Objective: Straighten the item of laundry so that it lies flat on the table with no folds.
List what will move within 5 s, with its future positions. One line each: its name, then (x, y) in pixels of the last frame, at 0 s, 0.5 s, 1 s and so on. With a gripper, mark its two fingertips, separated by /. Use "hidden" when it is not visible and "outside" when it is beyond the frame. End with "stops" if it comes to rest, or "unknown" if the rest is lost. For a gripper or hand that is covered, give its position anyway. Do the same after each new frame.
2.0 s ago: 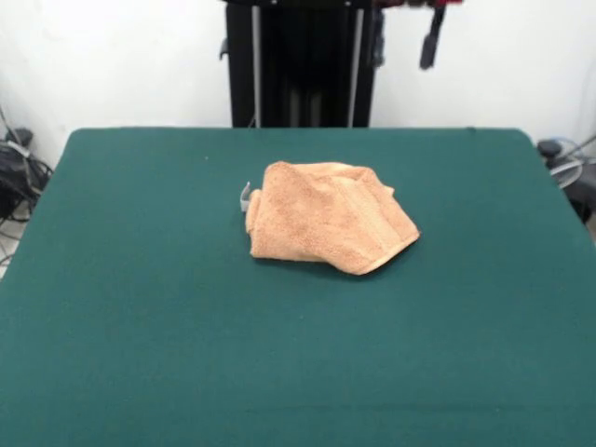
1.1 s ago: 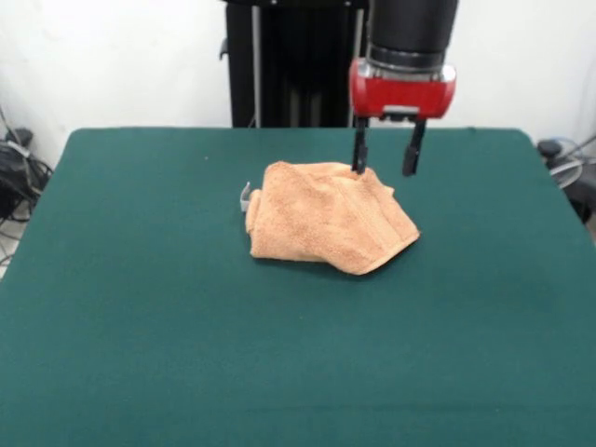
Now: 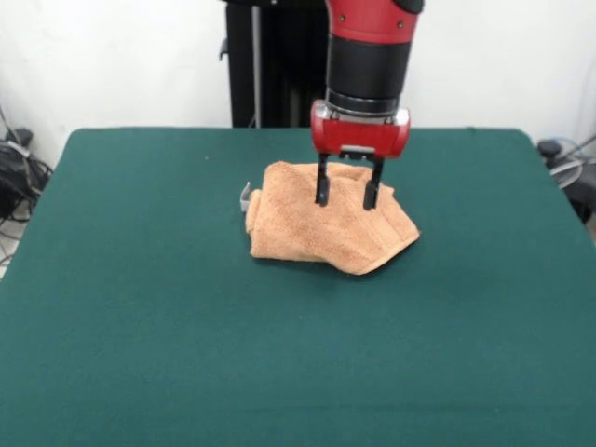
gripper: (366, 206)/(331, 204) (384, 205)/(349, 203) (392, 206)/(357, 204) (386, 226)/(352, 224) (402, 238)/(369, 237) (429, 240)/(395, 239) (437, 240)/(403, 239) (455, 238)/(422, 238) (478, 231)/(445, 231) (456, 219)/(422, 217) (418, 222)/(385, 218)

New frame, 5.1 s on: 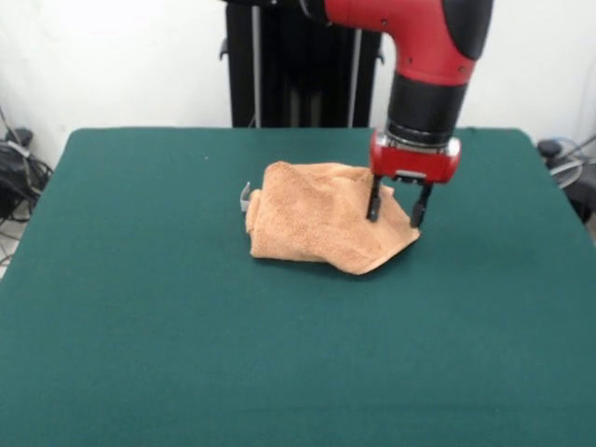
gripper: (410, 225)/(379, 221) (399, 229)/(368, 225) (389, 232)/(359, 228) (386, 236)/(367, 233) (380, 237)/(380, 237) (380, 237)/(380, 237) (381, 237)/(381, 237) (383, 237)/(383, 237) (394, 238)/(394, 238) stops

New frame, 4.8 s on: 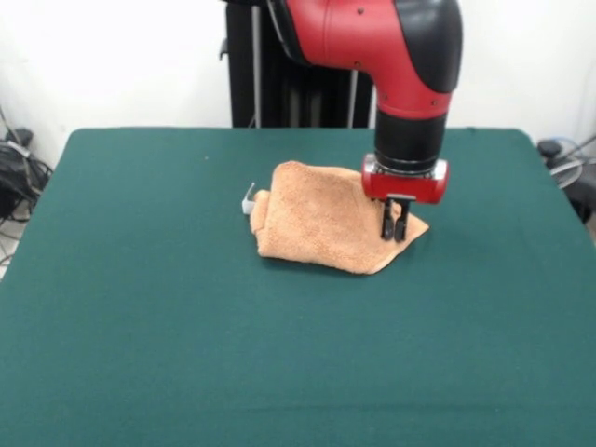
orange towel: (335, 217) (342, 218) (371, 222) (398, 225) stops
gripper: (396, 239)/(396, 239) (404, 241)/(404, 241) (442, 244)/(442, 244) (478, 251)/(478, 251) (485, 254)/(485, 254) (510, 256)/(477, 253) (514, 253)/(480, 250) (487, 248)/(449, 244) (451, 239)/(411, 235) (429, 217)/(392, 212) (407, 187)/(375, 182)

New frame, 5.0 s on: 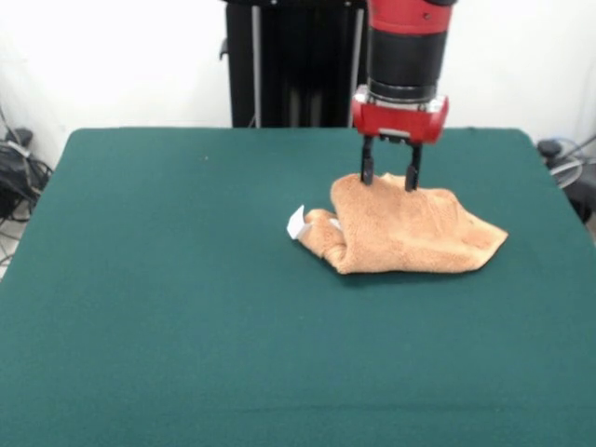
orange towel: (399, 226) (399, 226) (399, 226) (399, 229) (399, 231) (399, 231) (400, 230) (400, 226) (405, 201) (423, 167) (426, 137)
gripper: (407, 187)/(375, 182) (402, 163)/(371, 159) (405, 150)/(373, 146) (413, 173)/(381, 171) (410, 199)/(379, 197) (419, 200)/(388, 198) (413, 200)/(412, 200) (413, 199)/(413, 199) (416, 163)/(416, 163) (443, 103)/(443, 103) (448, 53)/(448, 53)

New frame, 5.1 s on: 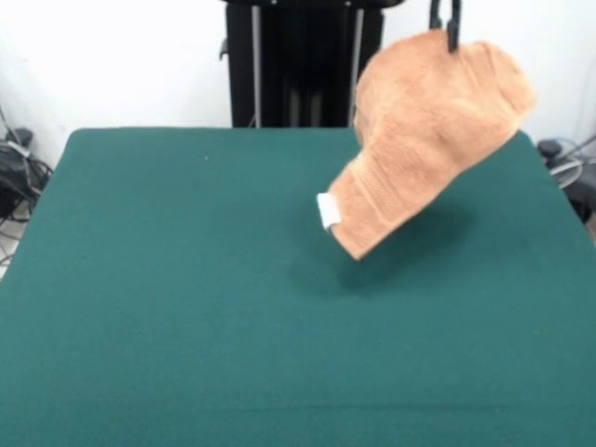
orange towel: (426, 131) (408, 110) (395, 105) (330, 115) (290, 129) (283, 144) (266, 154) (242, 170) (232, 192) (233, 244) (219, 269)
gripper: (446, 46)/(446, 46) (431, 24)/(431, 24) (410, 19)/(410, 19) (346, 32)/(346, 32) (304, 49)/(304, 49) (296, 62)/(296, 62) (276, 73)/(276, 73) (256, 81)/(256, 81) (247, 105)/(247, 105) (251, 159)/(251, 159) (254, 195)/(254, 195)

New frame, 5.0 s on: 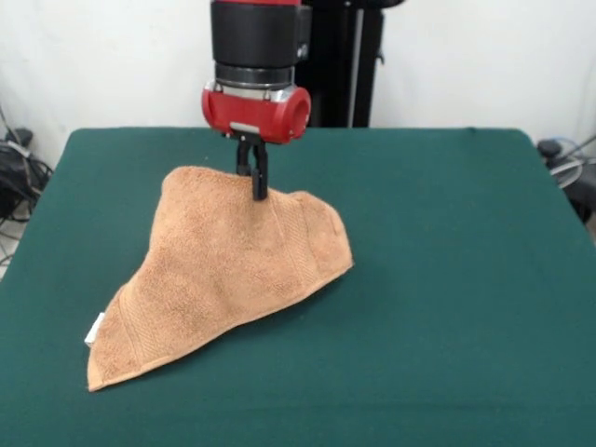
orange towel: (219, 269) (211, 274) (209, 276) (211, 277) (250, 282) (264, 285) (308, 291) (358, 296) (383, 297) (385, 303) (385, 305)
gripper: (254, 195)/(254, 195) (256, 204)/(255, 204) (251, 207)/(251, 207) (257, 209)/(256, 209) (297, 212)/(297, 212) (314, 213)/(314, 213) (353, 217)/(353, 217) (402, 221)/(402, 221) (446, 219)/(442, 218) (462, 211)/(423, 206) (437, 206)/(399, 199)

